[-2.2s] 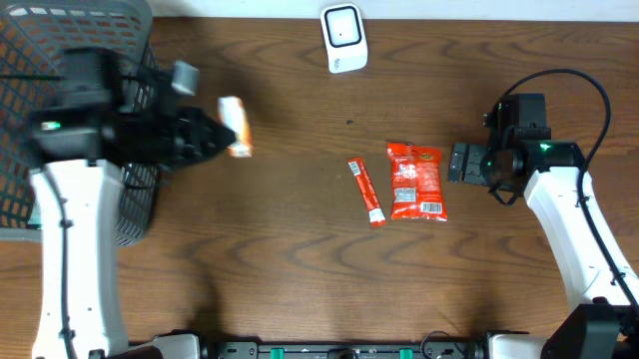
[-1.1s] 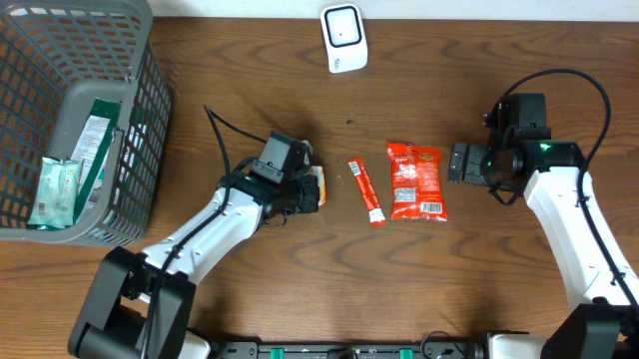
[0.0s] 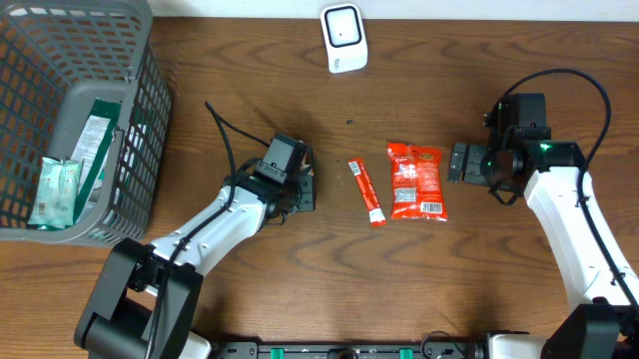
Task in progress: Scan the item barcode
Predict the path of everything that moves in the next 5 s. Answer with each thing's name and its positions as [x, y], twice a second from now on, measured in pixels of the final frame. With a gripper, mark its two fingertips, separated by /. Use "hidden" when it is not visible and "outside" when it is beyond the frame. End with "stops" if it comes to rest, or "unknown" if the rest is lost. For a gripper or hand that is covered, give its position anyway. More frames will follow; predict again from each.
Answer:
robot's left gripper: [300, 194]/[306, 193] [288, 185]/[317, 184] [220, 184]/[222, 183] [196, 189]/[210, 184] [183, 198]/[220, 185] stops
robot's right gripper: [452, 165]/[501, 175] [452, 165]/[501, 175] [448, 141]/[495, 153] [386, 155]/[386, 155] [302, 169]/[302, 169] [309, 188]/[309, 188] [323, 190]/[323, 190] [315, 180]/[315, 180] [332, 191]/[332, 191] [292, 187]/[308, 182] [282, 188]/[296, 183]

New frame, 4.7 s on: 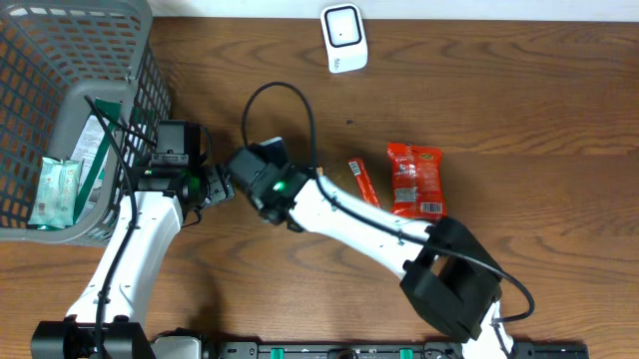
small orange box: [310, 185] [310, 185] [310, 185] [316, 183] [323, 181] [325, 181] hidden [338, 168] [339, 176] [339, 186] [339, 188]
robot's right gripper: [278, 193]/[293, 187] [287, 189]/[300, 184] [297, 193]/[307, 189] [309, 188]/[320, 185] [306, 187]/[318, 184] [316, 186]/[318, 185] [323, 175]/[323, 175] [335, 166]/[335, 166] [343, 185]/[343, 185] [340, 185]/[349, 186] [342, 166]/[362, 165]

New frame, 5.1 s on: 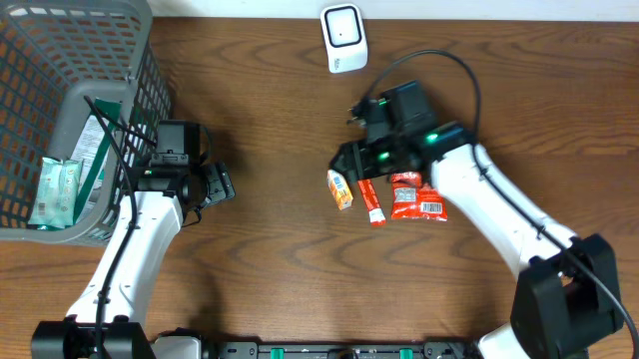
small orange box: [339, 188] [339, 188] [339, 188] hidden hidden hidden [385, 173] stops
robot's left gripper: [182, 198]/[221, 184] [182, 198]/[221, 184] [182, 198]/[221, 184] [182, 198]/[221, 184] [182, 198]/[221, 184] [182, 198]/[221, 184] [182, 198]/[221, 184] [182, 198]/[221, 184] [199, 194]/[221, 186] [239, 195]/[241, 194] [229, 139]/[230, 139]
robot's right gripper: [332, 166]/[355, 161] [320, 196]/[346, 183] [339, 185]/[340, 184] [375, 156]/[377, 156] [379, 167]/[383, 167] [371, 173]/[392, 171] [372, 160]/[401, 158] [438, 141]/[486, 153] [444, 145]/[493, 158] stops

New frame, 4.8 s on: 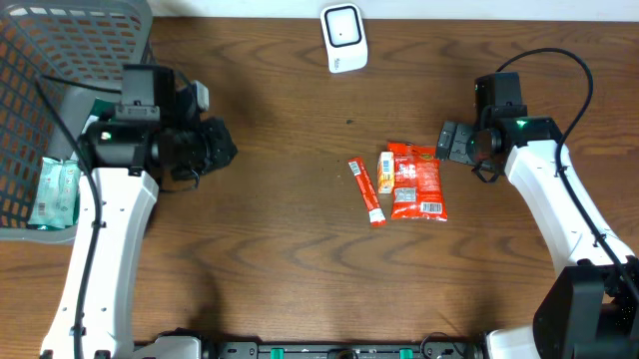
robot's left gripper: [232, 149]/[233, 148] [208, 123]/[209, 122] [76, 107]/[81, 104] [2, 149]/[31, 120] [17, 160]/[52, 138] [36, 169]/[70, 151] [48, 170]/[80, 155] [54, 186]/[83, 174] [65, 181]/[67, 180] outside [30, 85]/[33, 83]

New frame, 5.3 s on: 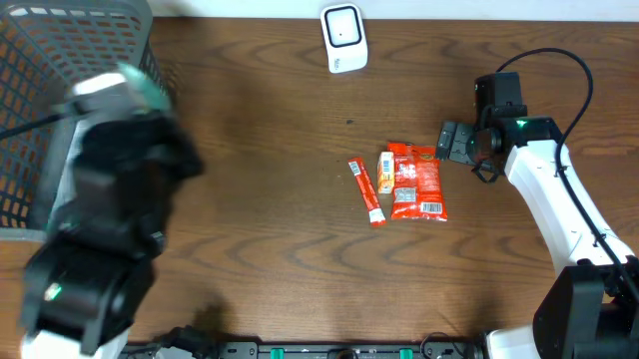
mint green wipes packet: [138, 95] [289, 178] [295, 179] [300, 180] [303, 181] stops
robot's left gripper: [163, 114]/[166, 113] [279, 145]/[281, 145] [303, 162]/[305, 162] [310, 162]/[312, 162] [310, 161]/[315, 160] [298, 154]/[333, 153] [227, 129]/[267, 119] [235, 148]/[237, 148] [247, 160]/[248, 160] [271, 170]/[272, 170] [268, 179]/[270, 179]

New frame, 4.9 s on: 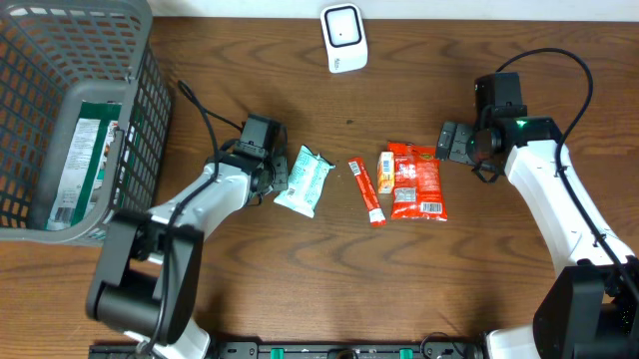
mint green wipes packet: [305, 182] [310, 182] [319, 182] stops
robot's left gripper: [268, 175]/[269, 175] [286, 189]/[288, 188] [275, 172]/[287, 171] [41, 52]/[98, 35] [18, 121]/[69, 105] [76, 153]/[119, 143] [107, 158]/[113, 157] [100, 146]/[101, 146] [78, 141]/[104, 132] [82, 142]/[118, 128] [95, 159]/[130, 146]

